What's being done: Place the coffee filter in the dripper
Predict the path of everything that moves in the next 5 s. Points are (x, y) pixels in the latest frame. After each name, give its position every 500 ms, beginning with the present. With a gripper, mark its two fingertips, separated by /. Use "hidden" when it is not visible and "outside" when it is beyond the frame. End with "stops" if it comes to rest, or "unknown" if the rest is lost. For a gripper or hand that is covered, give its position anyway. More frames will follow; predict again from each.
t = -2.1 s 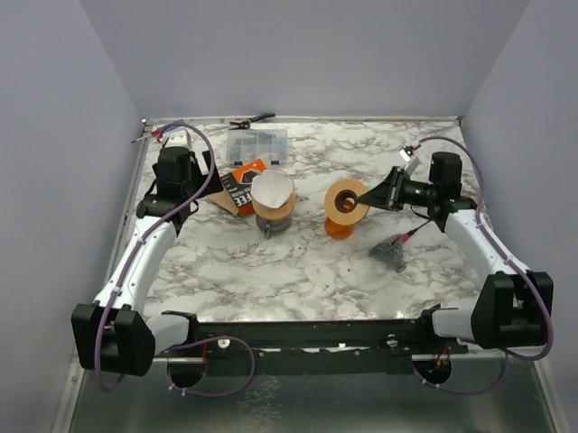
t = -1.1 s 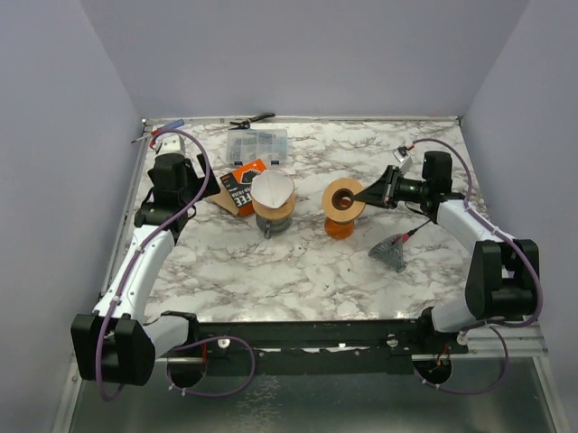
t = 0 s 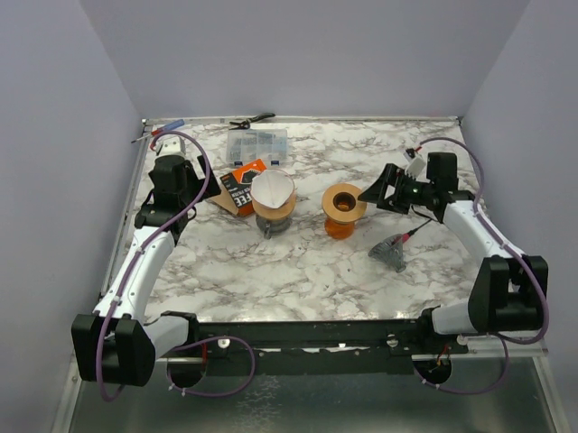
ribbed glass dripper cone: (389, 252) (389, 252) (388, 252) (384, 253) (377, 256) (378, 268) stops
left gripper: (220, 193)/(201, 155) (221, 193)/(201, 155) (221, 193)/(201, 155) (221, 193)/(201, 155) (221, 193)/(201, 155) (229, 193)/(209, 162) (265, 194)/(245, 196) (304, 208)/(287, 223) (348, 245)/(335, 239) (392, 281)/(384, 255) (389, 281)/(384, 258)
right gripper: (358, 198)/(377, 207) (373, 203)/(398, 213) (379, 217)/(404, 231) (378, 233)/(399, 248) (375, 240)/(390, 249) (377, 241)/(385, 247) (377, 236)/(389, 245) (376, 232)/(392, 243) (376, 228)/(395, 242) stops

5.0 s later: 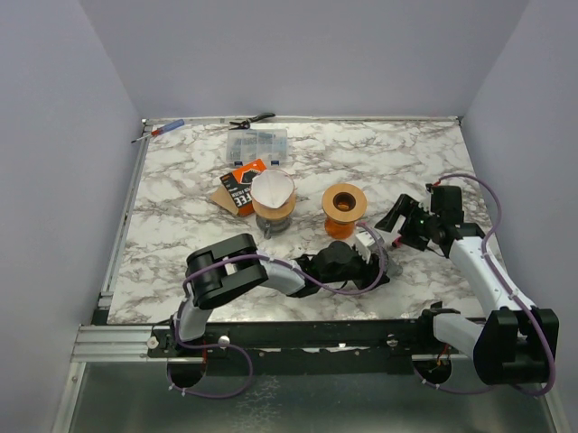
ribbed glass dripper cone: (379, 266) (372, 262) (354, 262) hidden (333, 255) (334, 259) (334, 259) (335, 258) hidden (337, 255) (337, 248)
left gripper: (389, 281)/(384, 258) (376, 272)/(372, 259) (354, 268)/(352, 260) (335, 260)/(333, 254) (323, 262)/(320, 258) (323, 264)/(320, 259) (325, 270)/(320, 258) (340, 289)/(326, 247) (355, 264)/(333, 212) (285, 226)/(290, 187) (244, 210)/(234, 170)
right gripper: (374, 226)/(398, 241) (374, 221)/(399, 233) (373, 217)/(399, 227) (365, 230)/(383, 240) (354, 243)/(368, 249) (344, 255)/(352, 258) (344, 256)/(348, 259) (345, 255)/(347, 257) (345, 255)/(347, 257) (344, 252)/(346, 255) (343, 245)/(345, 248)

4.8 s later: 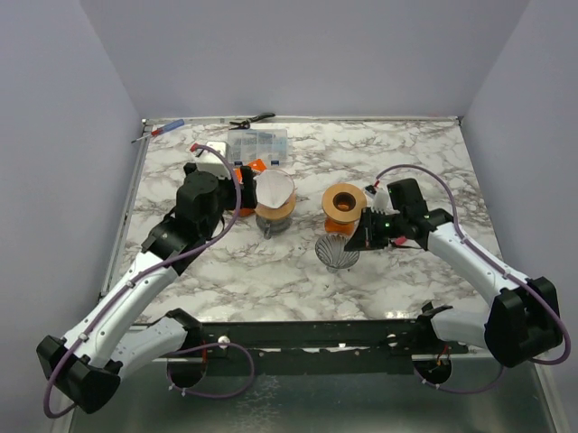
ribbed glass dripper cone: (337, 252) (336, 244) (335, 218) (341, 194) (354, 186) (349, 184) (349, 189) stops
left gripper: (254, 207)/(247, 167) (229, 213)/(213, 175) (229, 214)/(211, 176) (228, 216)/(210, 178) (228, 216)/(210, 178) (228, 216)/(210, 178) (228, 216)/(209, 178) (227, 215)/(208, 178) (227, 215)/(208, 178) (228, 214)/(208, 179) (233, 212)/(212, 184)
right gripper: (343, 248)/(345, 251) (342, 240)/(344, 243) (342, 214)/(343, 217) (349, 191)/(350, 194) (363, 184)/(365, 187) (358, 183)/(359, 186) (356, 188)/(359, 191) (353, 187)/(362, 191) (348, 184)/(371, 189) (350, 182)/(375, 185) (351, 184)/(377, 188)

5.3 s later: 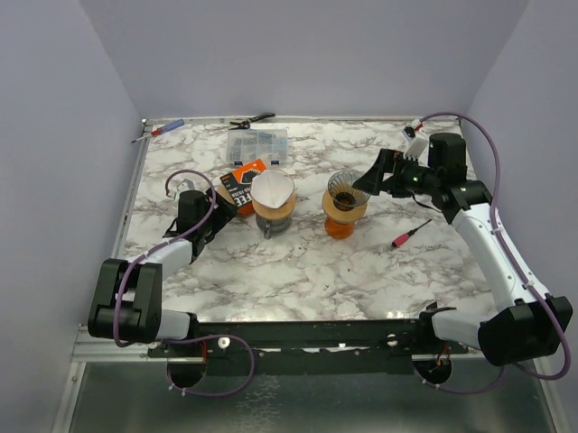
brown paper coffee filter: (227, 198) (227, 198) (227, 198) (227, 198) (226, 197) (216, 189) (213, 170) (248, 161) (319, 201) (320, 227) (314, 237)
left gripper: (237, 211)/(215, 187) (229, 204)/(204, 188) (224, 199)/(202, 190) (226, 197)/(211, 194) (225, 198)/(222, 198) (214, 190)/(211, 189) (208, 172)/(206, 170) (238, 164)/(237, 162) (305, 198)/(304, 196) (312, 225)/(311, 223) (305, 236)/(304, 235)
right gripper: (351, 186)/(377, 189) (351, 186)/(377, 189) (352, 185)/(378, 189) (352, 183)/(378, 188) (351, 184)/(377, 189) (351, 185)/(377, 190) (352, 186)/(377, 191) (353, 187)/(378, 194) (355, 188)/(379, 200) (352, 196)/(380, 210) (349, 205)/(351, 220)

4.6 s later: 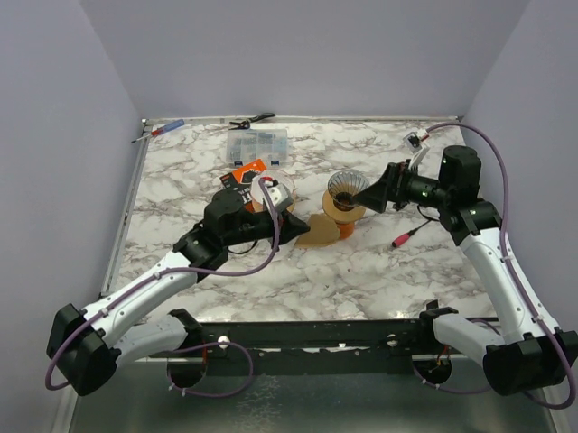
brown paper coffee filter: (317, 231) (313, 238) (313, 239) (312, 238) (315, 236) (315, 219) (328, 189) (351, 173) (361, 173) (360, 179) (356, 181)
left gripper: (311, 229)/(310, 227) (303, 238)/(303, 236) (301, 238)/(300, 236) (299, 237)/(298, 235) (300, 237)/(299, 235) (304, 241)/(288, 211) (299, 205)/(277, 193) (300, 182)/(285, 171) (322, 171)/(308, 149) (341, 168)/(322, 141) (349, 170)/(327, 143)
right gripper: (351, 198)/(380, 212) (349, 207)/(344, 222) (338, 216)/(335, 231) (329, 222)/(327, 235) (324, 226)/(323, 231) (325, 217)/(326, 220) (337, 190)/(338, 193) (358, 176)/(359, 178) (367, 176)/(368, 179) (365, 181)/(367, 185) (357, 185)/(361, 191)

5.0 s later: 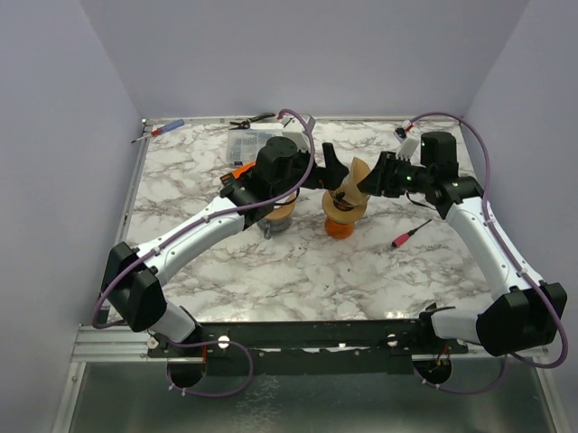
left gripper: (349, 170)/(327, 143) (351, 178)/(334, 148) (346, 180)/(334, 155) (337, 182)/(333, 166) (332, 182)/(332, 172) (331, 180)/(332, 170) (333, 187)/(337, 166) (339, 194)/(344, 161) (340, 199)/(346, 160) stops
right gripper: (357, 185)/(361, 191) (350, 187)/(358, 192) (352, 187)/(358, 191) (361, 187)/(364, 191) (368, 187)/(370, 190) (372, 187)/(373, 190) (370, 186)/(373, 190) (362, 185)/(375, 191) (355, 188)/(374, 192) (355, 192)/(367, 197) (354, 194)/(363, 198)

